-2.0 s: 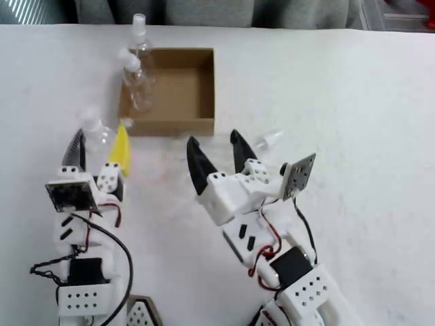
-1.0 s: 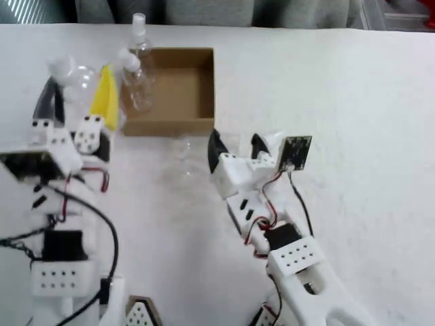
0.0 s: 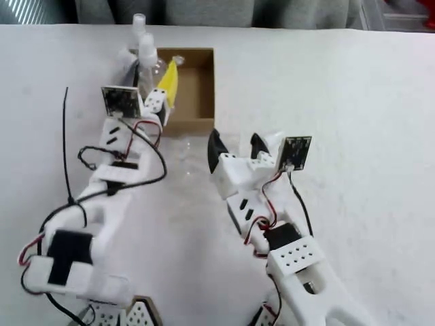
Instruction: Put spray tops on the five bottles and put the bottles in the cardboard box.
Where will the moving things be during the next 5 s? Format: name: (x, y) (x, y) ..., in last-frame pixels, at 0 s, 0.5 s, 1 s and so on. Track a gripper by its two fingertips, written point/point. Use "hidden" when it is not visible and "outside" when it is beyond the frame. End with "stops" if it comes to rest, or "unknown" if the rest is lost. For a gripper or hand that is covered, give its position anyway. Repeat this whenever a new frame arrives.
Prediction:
clear bottle with spray top: (151, 72) (156, 79) (151, 77) (150, 78) (151, 81) (152, 84) (155, 89) (157, 93) stops
left gripper: (137, 60)/(174, 59) (143, 65)/(177, 65) (138, 65)/(171, 64) (139, 68)/(170, 67) (141, 71)/(171, 72) (142, 75)/(172, 76) (143, 78)/(178, 82) (144, 82)/(185, 89) (144, 86)/(191, 95) (142, 90)/(189, 99) (136, 97)/(187, 107)

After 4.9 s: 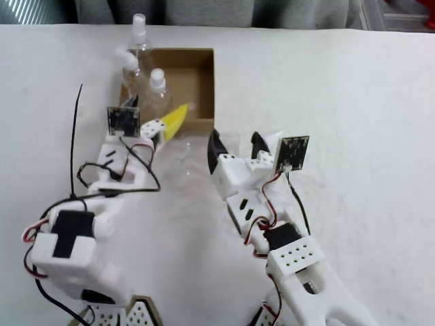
left gripper: (137, 94)/(188, 104) (133, 108)/(184, 118) (114, 120)/(151, 117) (103, 144)/(109, 144) (94, 165)/(99, 165) (97, 172)/(102, 171) (96, 171)/(102, 170) (96, 168)/(101, 168) (95, 167)/(101, 166) (95, 167)/(101, 166) (77, 174)/(82, 172)
right gripper: (214, 130)/(256, 132) (214, 130)/(256, 132) (214, 130)/(257, 130) (215, 145)/(258, 144) (219, 166)/(258, 162) (262, 162)/(297, 158) (267, 165)/(300, 161) (263, 169)/(294, 165) (262, 172)/(281, 169) (262, 153)/(277, 151) (210, 162)/(223, 157)

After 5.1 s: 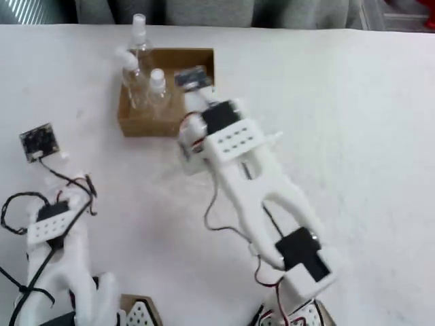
left gripper: (72, 175)/(77, 174) (64, 180)/(69, 179) (64, 179)/(70, 178) (75, 175)/(82, 174) (104, 174)/(117, 174) (127, 172)/(154, 171) (137, 183)/(164, 183) (146, 193)/(175, 192) (149, 190)/(179, 188) (152, 187)/(171, 185) (149, 189)/(176, 189)
right gripper: (197, 165)/(210, 160) (161, 184)/(174, 175) (159, 184)/(175, 174) (206, 156)/(228, 148) (232, 146)/(257, 140) (239, 143)/(264, 139) stops

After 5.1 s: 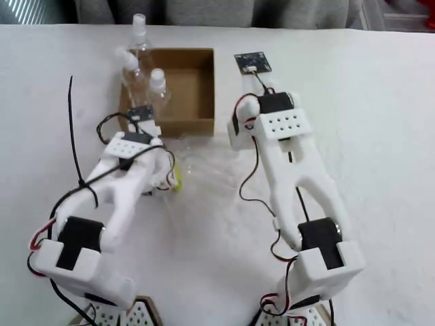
white spray top with tube: (162, 192) (160, 192) (160, 192) (160, 192) (159, 192) (128, 185) (98, 183) (86, 182) stops
left gripper: (148, 190)/(178, 190) (152, 186)/(169, 185) (148, 191)/(179, 192) (149, 192)/(171, 194) (150, 191)/(168, 193) (122, 178)/(138, 177) (92, 176)/(109, 173) (80, 174)/(97, 170) stops
right gripper: (239, 143)/(264, 138) (245, 145)/(271, 141) (245, 145)/(271, 141) (245, 145)/(271, 141) (245, 145)/(271, 141) (237, 163)/(263, 155) (215, 180)/(237, 160) (201, 185)/(219, 158) (197, 189)/(212, 160) (194, 194)/(212, 164) (192, 193)/(218, 170)

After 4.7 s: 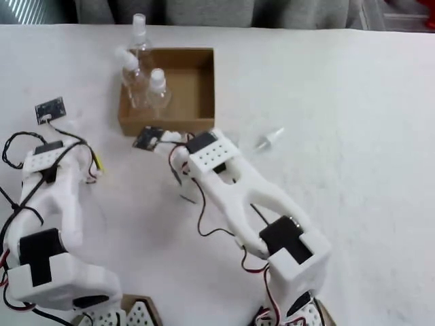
clear open bottle: hidden hidden hidden hidden hidden hidden hidden (209, 194) (216, 192) (224, 169) (236, 143)
right gripper: (193, 196)/(213, 166) (192, 192)/(222, 173) (192, 193)/(221, 172) (192, 194)/(218, 169) (193, 198)/(218, 172) (194, 201)/(218, 175) (194, 202)/(217, 176) (192, 200)/(218, 177) (195, 188)/(227, 170) (199, 161)/(234, 147) (213, 139)/(246, 126)

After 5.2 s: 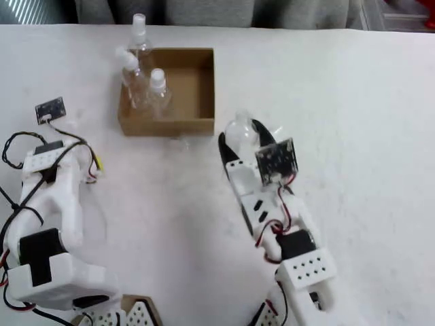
white spray top with tube: (86, 182) (86, 182) (85, 158) (82, 100) (107, 56) (139, 36) (156, 46) (167, 63) (166, 78) (166, 81) (169, 85)
clear open bottle: (241, 136) (232, 141) (216, 146) (201, 156) (187, 164) (180, 168) stops
left gripper: (80, 173)/(97, 170) (80, 173)/(97, 170) (78, 151)/(96, 147) (74, 96)/(96, 92) (95, 49)/(122, 46) (125, 25)/(154, 22) (142, 36)/(170, 32) (155, 55)/(182, 52) (153, 69)/(180, 66) (153, 72)/(181, 70) (156, 76)/(182, 74)
right gripper: (222, 133)/(253, 120) (212, 139)/(246, 126) (196, 145)/(229, 132) (182, 156)/(212, 139) (169, 168)/(196, 148) (164, 174)/(190, 153) (166, 172)/(192, 152) stops

